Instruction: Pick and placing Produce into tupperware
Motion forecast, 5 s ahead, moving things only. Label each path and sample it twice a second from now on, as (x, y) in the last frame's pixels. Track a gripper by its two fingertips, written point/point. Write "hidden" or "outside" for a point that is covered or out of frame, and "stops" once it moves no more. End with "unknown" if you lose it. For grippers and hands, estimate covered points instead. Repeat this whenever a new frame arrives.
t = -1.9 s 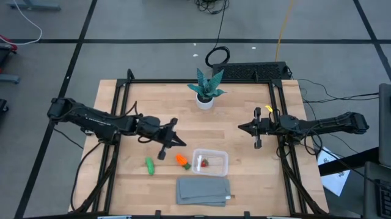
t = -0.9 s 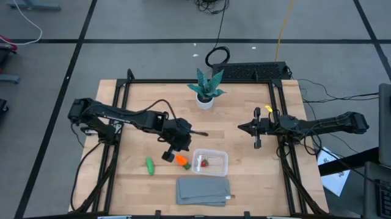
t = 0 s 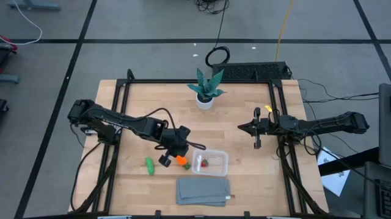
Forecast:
orange toy carrot: (183, 161) (183, 161) (183, 161) (183, 161) hidden hidden hidden hidden hidden hidden (185, 145)
robot's left gripper: (186, 151)/(184, 154) (189, 150)/(183, 160) (187, 155)/(180, 165) (187, 156)/(180, 166) (186, 156)/(179, 165) (186, 157)/(178, 166) (186, 157)/(178, 165) (186, 157)/(179, 165) (186, 159)/(182, 164) (186, 156)/(181, 161) (186, 147)/(182, 153)

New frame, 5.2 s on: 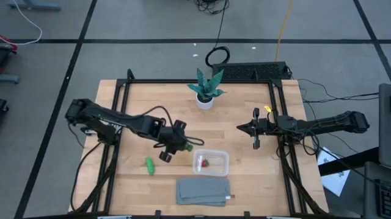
orange toy carrot: (185, 145) (185, 140) (188, 141) (199, 142) (204, 146) (207, 149) (212, 153) (218, 158) (218, 162) stops
robot's left gripper: (185, 142)/(182, 148) (185, 137)/(183, 144) (187, 137)/(185, 144) (200, 139)/(198, 146) (205, 143)/(203, 150) (209, 142)/(207, 149) (218, 151)/(215, 158) (219, 157)/(216, 163) (219, 162)/(215, 168) stops
robot's right gripper: (237, 127)/(237, 127) (237, 127)/(237, 127) (237, 127)/(237, 127) (237, 127)/(237, 127) (239, 125)/(239, 125) (244, 124)/(244, 124) stops

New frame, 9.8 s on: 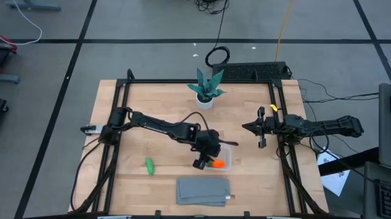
robot's left gripper: (217, 155)/(214, 161) (209, 150)/(209, 150) (200, 134)/(200, 134) (180, 121)/(180, 121) (168, 124)/(168, 124) (166, 129)/(166, 129) (163, 130)/(163, 130) (163, 134)/(163, 135) (159, 146)/(159, 146) (157, 147)/(155, 153) (157, 154)/(154, 164)

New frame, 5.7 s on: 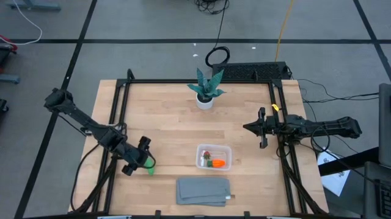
green toy cucumber: (150, 165) (150, 165) (150, 165) (150, 166) (150, 166) (153, 166) (155, 165) stops
robot's left gripper: (152, 157)/(146, 167) (151, 159)/(145, 168) (153, 159)/(146, 166) (154, 160)/(146, 168) (155, 162)/(147, 168) (158, 162)/(150, 168) (160, 161)/(153, 167) (159, 161)/(154, 166) stops

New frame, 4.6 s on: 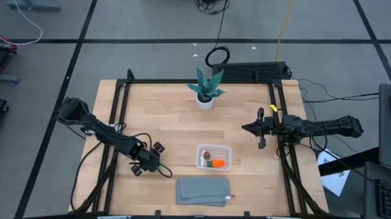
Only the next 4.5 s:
green toy cucumber: (157, 165) (158, 165) (162, 162) (169, 151) (181, 148) (195, 137) (197, 133) (199, 131) (204, 132) (209, 134)
robot's left gripper: (159, 161)/(154, 166) (159, 161)/(156, 165) (163, 158)/(160, 161) (169, 149)/(167, 154) (181, 145)/(180, 150) (196, 135)/(195, 140) (201, 128)/(201, 134) (201, 127)/(201, 133) (201, 128)/(201, 134) (214, 134)/(213, 139)

